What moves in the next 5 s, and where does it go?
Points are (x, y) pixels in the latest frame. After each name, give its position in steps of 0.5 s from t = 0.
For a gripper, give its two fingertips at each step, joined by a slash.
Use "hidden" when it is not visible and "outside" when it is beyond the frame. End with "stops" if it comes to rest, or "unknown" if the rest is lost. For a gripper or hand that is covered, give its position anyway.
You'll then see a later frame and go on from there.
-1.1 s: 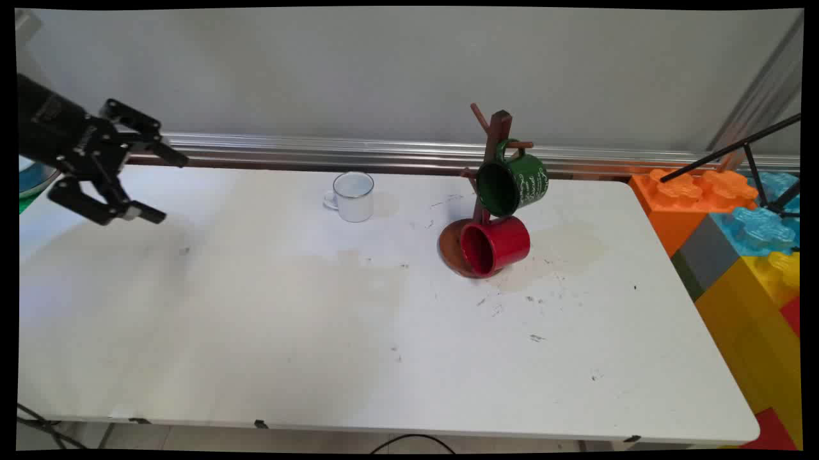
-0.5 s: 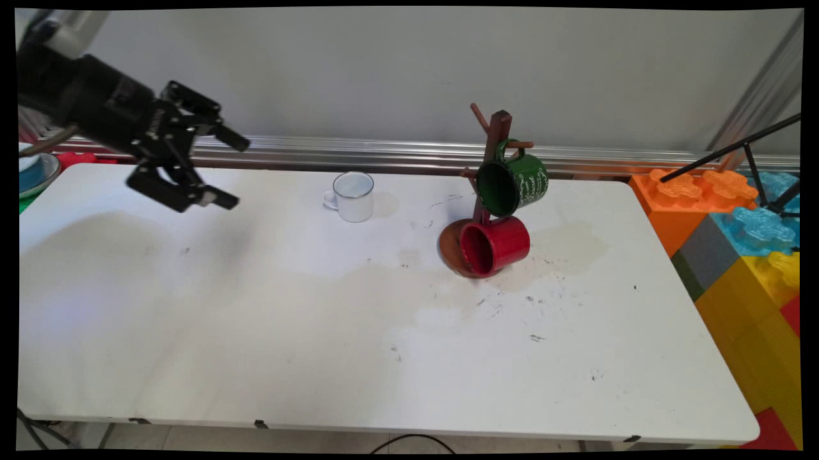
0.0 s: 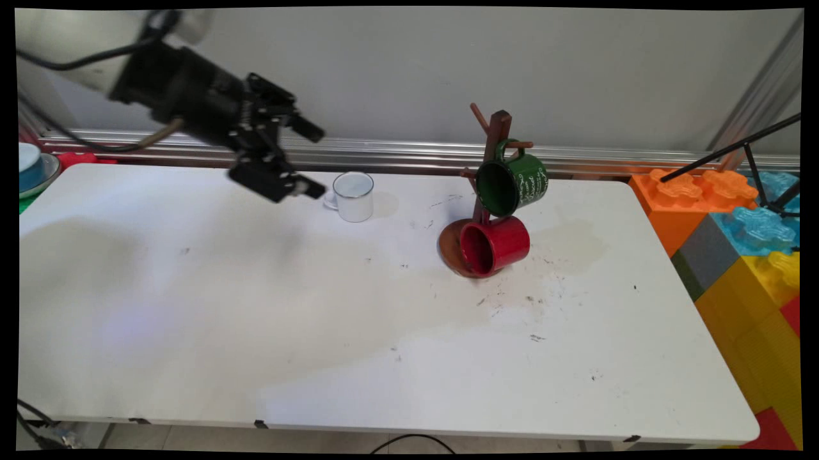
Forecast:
green mug with white lettering: (512, 183) (512, 183) (512, 183) (512, 183) (512, 183) (512, 183) (512, 183) (514, 180) (519, 176) (524, 172) (531, 180)
robot gripper: (324, 192)/(322, 135) (414, 184)/(397, 135) (481, 190)/(453, 148) (508, 201)/(480, 164) (532, 208)/(503, 176) (548, 207)/(517, 178) (557, 206)/(525, 177) (557, 201)/(528, 176) (548, 192)/(530, 175) (541, 183)/(532, 175) (551, 193)/(542, 184)

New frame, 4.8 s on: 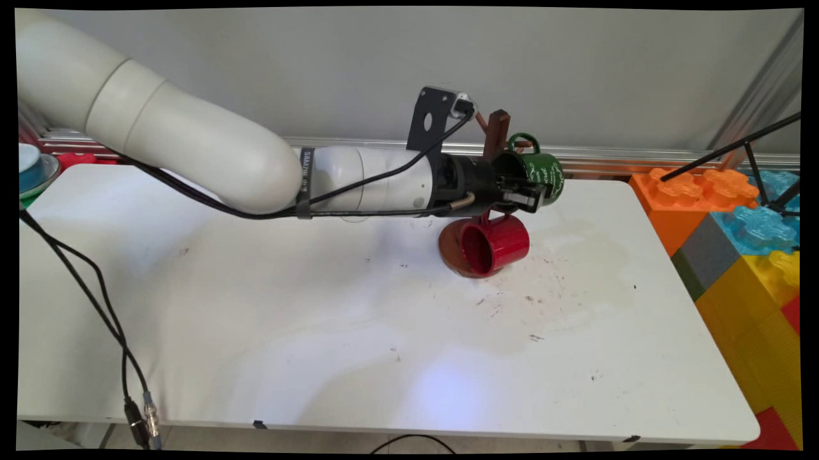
green mug with white lettering: (527, 178) (538, 182) (531, 184) (514, 185) (474, 189) (414, 195) (370, 201) (342, 208) (331, 217) (337, 229) (347, 238)
robot gripper: (546, 190)/(537, 181) (557, 197)/(548, 188) (549, 202)/(541, 193) (533, 206)/(525, 196) (488, 212)/(481, 201) (420, 219)/(414, 208) (370, 224)/(367, 213) (337, 228)/(339, 218) (324, 236)/(327, 226) (332, 247)/(336, 237) (339, 254)/(343, 244)

